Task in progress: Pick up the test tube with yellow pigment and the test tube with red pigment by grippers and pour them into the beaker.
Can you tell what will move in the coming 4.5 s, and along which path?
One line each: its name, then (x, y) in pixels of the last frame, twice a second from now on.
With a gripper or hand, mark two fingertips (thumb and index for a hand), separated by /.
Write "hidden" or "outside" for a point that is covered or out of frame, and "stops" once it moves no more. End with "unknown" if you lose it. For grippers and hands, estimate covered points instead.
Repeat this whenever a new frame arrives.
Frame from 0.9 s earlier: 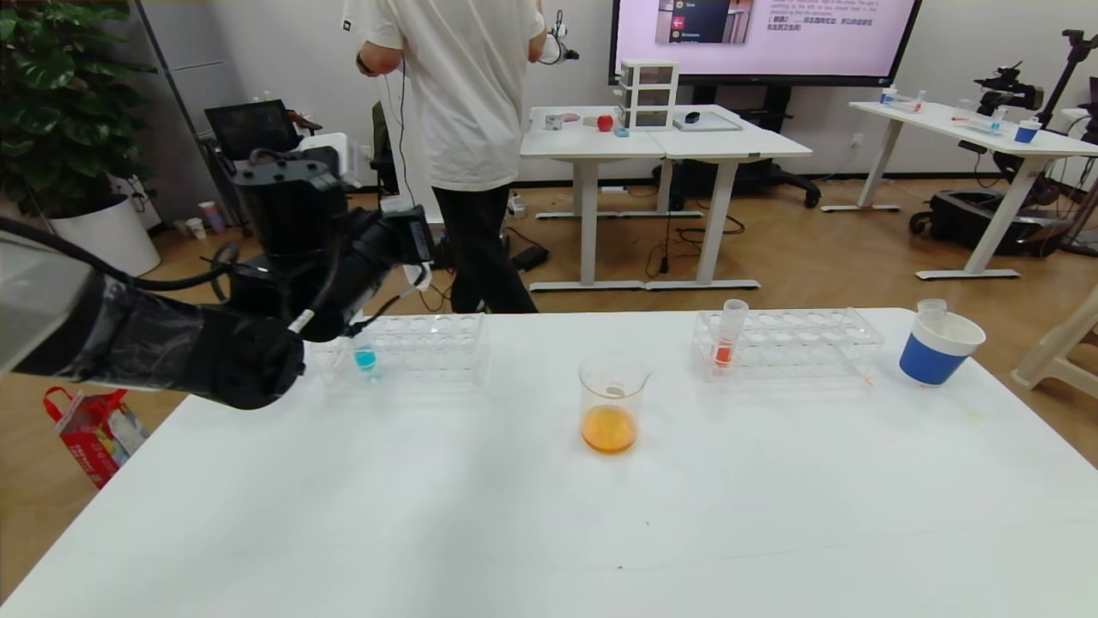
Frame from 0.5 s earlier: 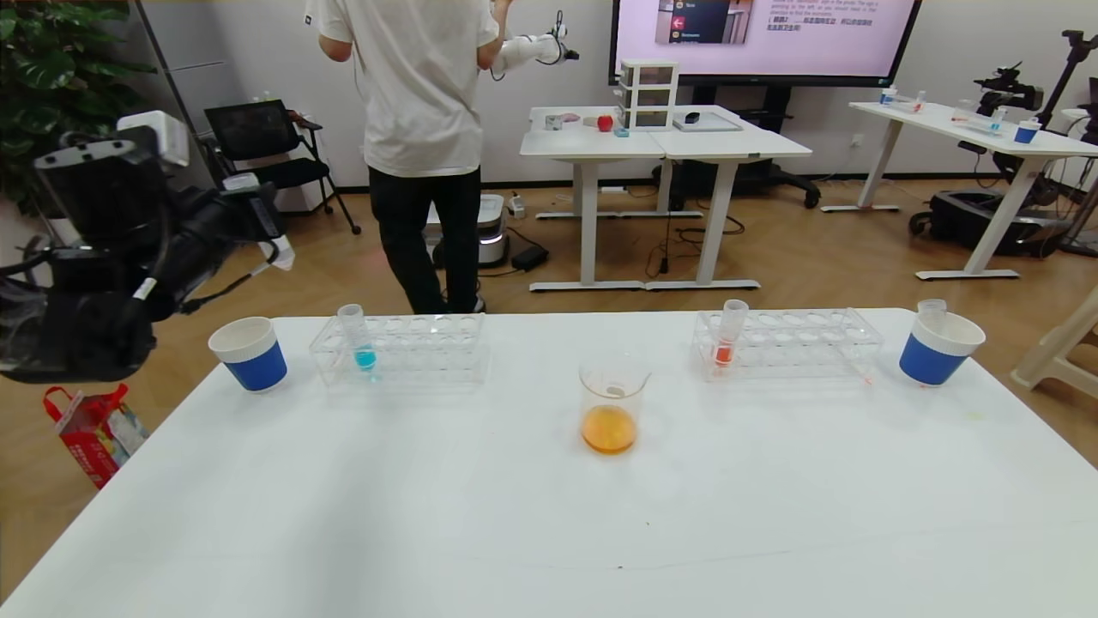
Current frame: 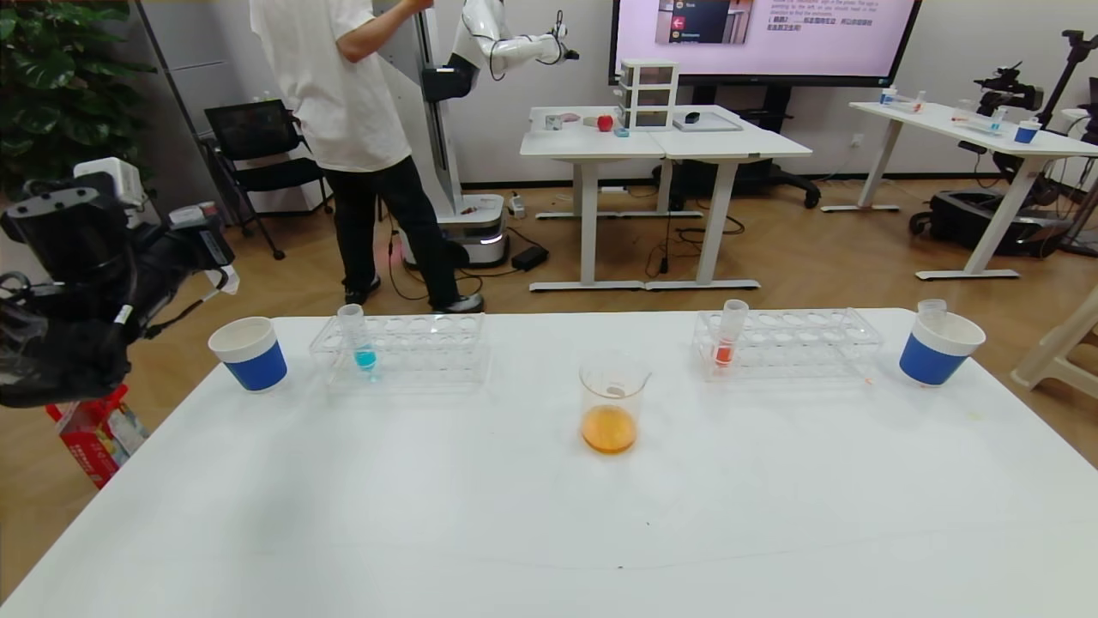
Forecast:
empty clear test tube: (209, 252) (230, 301) (246, 336) (252, 347) stops
human hand on the left: outside (338, 26)/(355, 36) (338, 26)/(354, 36) (336, 26)/(352, 36) (335, 27)/(350, 38) (337, 25)/(351, 36) (334, 42)/(346, 48) (340, 40)/(353, 48) (350, 50)/(362, 57) outside
human hand on the right: (420, 0)/(432, 2) outside outside outside outside outside outside (374, 10)/(393, 24) (381, 31)/(395, 54) (393, 43)/(408, 67)
robot's left gripper: (199, 231)/(221, 227) (220, 278)/(240, 274) (213, 298)/(258, 289) (196, 292)/(269, 278) (256, 231)/(330, 223) (298, 183)/(378, 179) (206, 124)/(312, 127) outside/(71, 197) outside outside

